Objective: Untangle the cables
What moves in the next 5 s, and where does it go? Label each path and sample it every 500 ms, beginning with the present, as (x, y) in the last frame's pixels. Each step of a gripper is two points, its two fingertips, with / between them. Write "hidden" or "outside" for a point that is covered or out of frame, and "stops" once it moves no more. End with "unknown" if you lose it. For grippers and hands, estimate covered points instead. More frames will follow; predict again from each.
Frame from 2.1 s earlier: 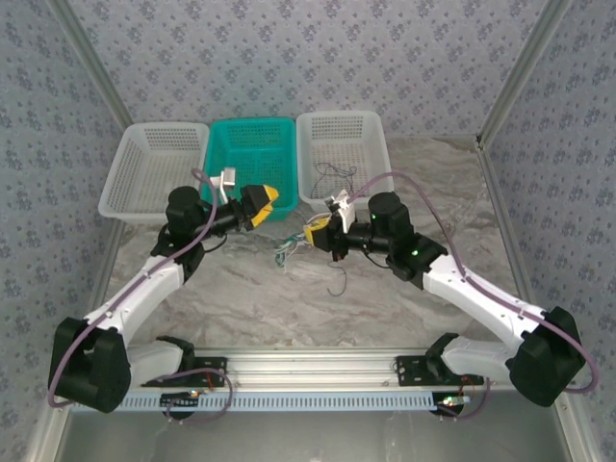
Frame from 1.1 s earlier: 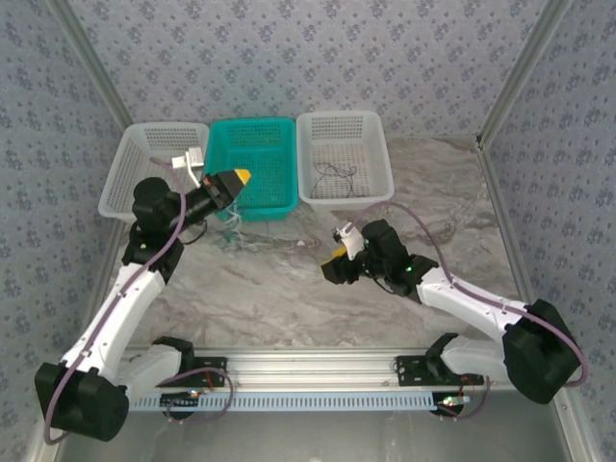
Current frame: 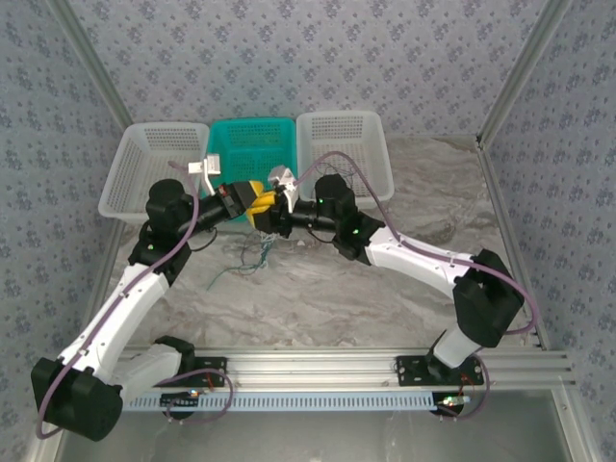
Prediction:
black cable: (262, 248) (268, 243) (269, 214) (295, 211) (320, 208) (389, 198) (360, 188) (327, 188) (327, 193) (354, 187) (373, 204)
black cable: (252, 252) (254, 245) (267, 214) (282, 213) (297, 212) (379, 192) (350, 199) (320, 204) (346, 231) (300, 221) (287, 233)
green cable: (248, 259) (250, 246) (265, 217) (274, 215) (284, 214) (381, 200) (359, 226) (336, 236) (330, 252) (342, 208) (322, 230)
white cable: (266, 244) (263, 233) (266, 217) (277, 214) (289, 212) (381, 190) (351, 201) (320, 207) (333, 223) (318, 206) (303, 228)
robot's left gripper: (261, 186)/(261, 186) (241, 189)/(251, 189) (238, 238)/(257, 246) (257, 242)/(257, 242) (249, 232)/(249, 232) (247, 245)/(247, 245) (290, 231)/(306, 249) (313, 204)/(334, 229) (330, 211)/(330, 211) (293, 218)/(293, 218) (267, 242)/(267, 242)
robot's right gripper: (247, 212)/(251, 204) (247, 199)/(247, 199) (247, 176)/(247, 175) (251, 166)/(251, 165) (321, 153)/(321, 153) (405, 144)/(406, 144) (387, 143)/(387, 143) (326, 159)/(326, 159) (319, 155)/(320, 155) (409, 151)/(409, 152) (465, 169)/(466, 170)

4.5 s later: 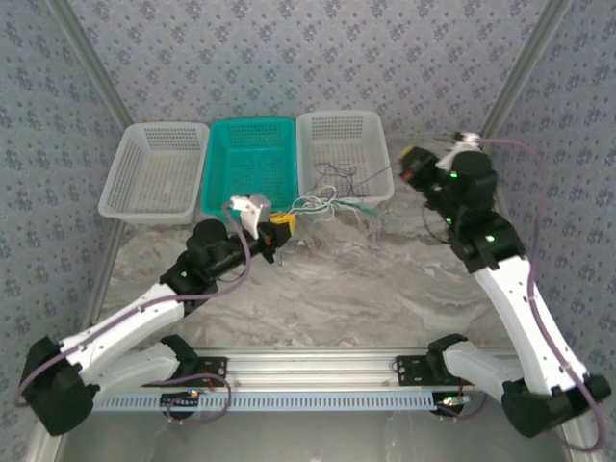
black cable: (354, 187) (373, 204) (385, 220) (395, 227) (488, 206) (468, 194) (419, 184) (371, 173) (348, 170) stops
black cable: (300, 221) (287, 233) (282, 234) (274, 234) (256, 231) (257, 231) (263, 231) (269, 231) (272, 230) (270, 231) (267, 233)
green cable: (342, 208) (322, 230) (306, 246) (285, 254) (252, 256) (250, 256) (256, 256) (262, 256) (269, 255) (267, 255) (262, 255)
white cable: (318, 206) (303, 228) (287, 245) (266, 251) (230, 248) (227, 246) (233, 245) (238, 244) (246, 244) stops
robot's left gripper: (294, 217)/(294, 218) (267, 242)/(268, 242) (246, 258)/(246, 258) (212, 268)/(213, 268) (189, 275)/(189, 275) (216, 262)/(217, 262) (221, 263)/(221, 263) (222, 264)/(222, 264) (231, 261)/(231, 260) stops
robot's right gripper: (406, 151)/(406, 152) (464, 169)/(465, 169) (508, 183)/(508, 183) (533, 195)/(533, 196) (554, 187)/(554, 188) (480, 74)/(481, 75) outside (339, 105)/(351, 108) (334, 124)/(366, 122) (287, 242)/(308, 241) (269, 230)/(283, 228)

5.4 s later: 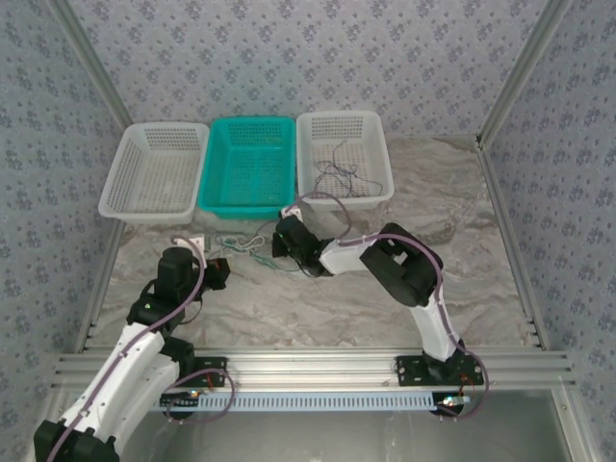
black cable: (263, 234) (267, 228) (337, 207) (318, 214) (310, 211) (321, 200) (333, 190) (327, 181) (298, 218) (257, 284) (257, 286)
green cable: (258, 255) (258, 256) (356, 250) (344, 266) (343, 252) (342, 251) (333, 260) (305, 264) (274, 266) (247, 266) (250, 265)
white cable: (241, 244) (239, 242) (348, 221) (326, 245) (338, 244) (340, 247) (321, 254) (293, 242) (262, 236) (234, 241) (238, 238)
robot's left gripper: (226, 261)/(227, 261) (217, 264)/(222, 263) (235, 260)/(259, 260) (305, 236)/(327, 242) (310, 232)/(329, 234) (310, 229)/(323, 230) (287, 223)/(304, 224) (280, 237)/(296, 240) (275, 249)/(276, 249) (234, 256)/(236, 256) (241, 254)/(243, 255)
robot's right gripper: (278, 234)/(279, 234) (305, 197)/(306, 197) (302, 154)/(302, 154) (293, 144)/(293, 144) (292, 144)/(293, 144) (349, 127)/(350, 127) (410, 116)/(411, 116) (407, 96)/(408, 97) (427, 168)/(428, 168) (550, 112)/(551, 113) (327, 172)/(342, 166)

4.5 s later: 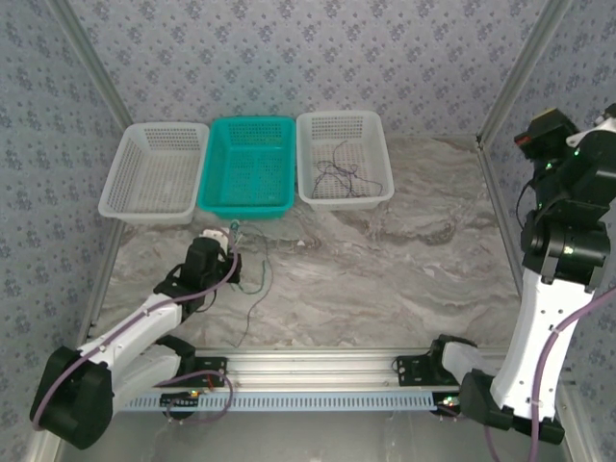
black cable: (257, 284) (257, 286) (257, 289) (265, 281) (283, 270) (302, 265) (313, 245) (321, 220) (317, 224) (312, 228) (310, 231)
green cable: (247, 266) (250, 265) (252, 264) (250, 259) (255, 253) (269, 252) (298, 235) (329, 214) (317, 221) (305, 229) (302, 243)
white cable: (234, 241) (238, 238) (242, 236) (244, 234) (255, 231) (272, 232) (300, 226) (330, 218) (317, 220) (303, 222) (298, 227)
robot's left gripper: (235, 256)/(236, 256) (241, 255)/(243, 255) (248, 250)/(250, 250) (239, 246)/(242, 247) (247, 233)/(252, 234) (266, 237)/(268, 237) (263, 238)/(273, 242) (239, 228)/(259, 231) (280, 218)/(286, 221) (258, 222)/(274, 217) (277, 226)/(281, 214)
robot's right gripper: (549, 114)/(550, 114) (329, 169)/(344, 164) (248, 238)/(259, 224) (262, 225)/(262, 224) (291, 212)/(292, 211) (322, 219)/(323, 219) (326, 218)/(327, 218) (325, 193)/(325, 192) (322, 187)/(322, 186) (309, 188)/(309, 188) (305, 187)/(306, 187)

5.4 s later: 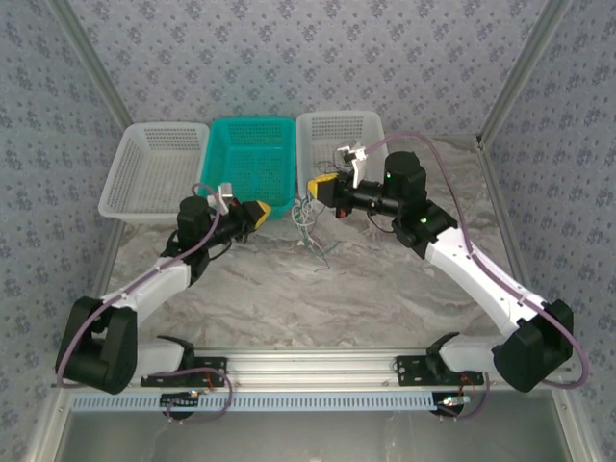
black cable: (310, 226) (310, 226) (311, 228) (286, 243) (267, 250) (263, 248) (262, 242) (264, 221) (245, 200) (245, 214) (265, 234)
green cable: (310, 234) (311, 235) (312, 237) (274, 234) (252, 231) (259, 230) (267, 232) (278, 236) (271, 221) (294, 241) (285, 247)
white cable: (304, 218) (306, 218) (307, 220) (277, 228) (260, 230) (266, 226) (273, 226) (286, 239) (313, 245) (332, 252) (332, 263)
robot's left gripper: (269, 209)/(269, 209) (276, 242)/(282, 216) (288, 215)/(287, 204) (285, 178)/(285, 178) (285, 189)/(285, 189) (272, 169)/(272, 169) (234, 165)/(234, 165) (187, 177)/(187, 176) (188, 157)/(188, 157) (182, 190)/(182, 190) (249, 195)/(249, 195)
robot's right gripper: (310, 184)/(310, 184) (311, 184)/(311, 183) (310, 185)/(310, 184) (322, 236)/(340, 228) (272, 236)/(294, 212) (263, 230)/(268, 224) (277, 227)/(278, 226) (306, 235)/(307, 234) (353, 251)/(354, 250) (383, 244)/(384, 245) (360, 245)/(361, 245)

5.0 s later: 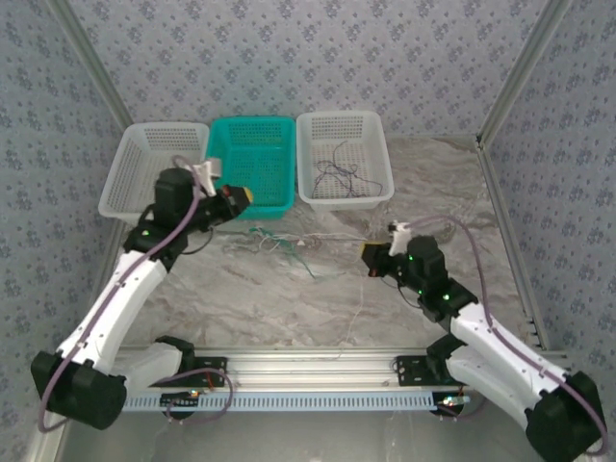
black cable: (265, 234) (269, 240) (274, 245) (269, 242) (240, 225) (197, 218) hidden (142, 140) (226, 170) (286, 185) (310, 178)
green cable: (285, 247) (292, 257) (298, 268) (292, 267) (305, 270) (345, 279) (384, 283) stops
white cable: (332, 263) (327, 283) (322, 303) (314, 299) (312, 292) (342, 294) (379, 296) (373, 289) stops
robot's left gripper: (248, 194)/(248, 194) (255, 202)/(255, 202) (261, 204)/(261, 204) (257, 204)/(258, 204) (182, 194)/(182, 194) (102, 167)/(102, 166) (41, 141)/(41, 141) (122, 92)/(122, 92) (217, 93)/(217, 93) (217, 107)/(219, 107) (188, 161)/(221, 156)
robot's right gripper: (362, 246)/(363, 245) (337, 228)/(369, 223) (271, 260)/(283, 243) (262, 250)/(265, 246) (259, 232)/(260, 232) (324, 252)/(325, 252) (385, 254)/(385, 254) (337, 219)/(369, 213) (266, 184)/(287, 158) (259, 164)/(260, 163) (316, 12)/(318, 11)

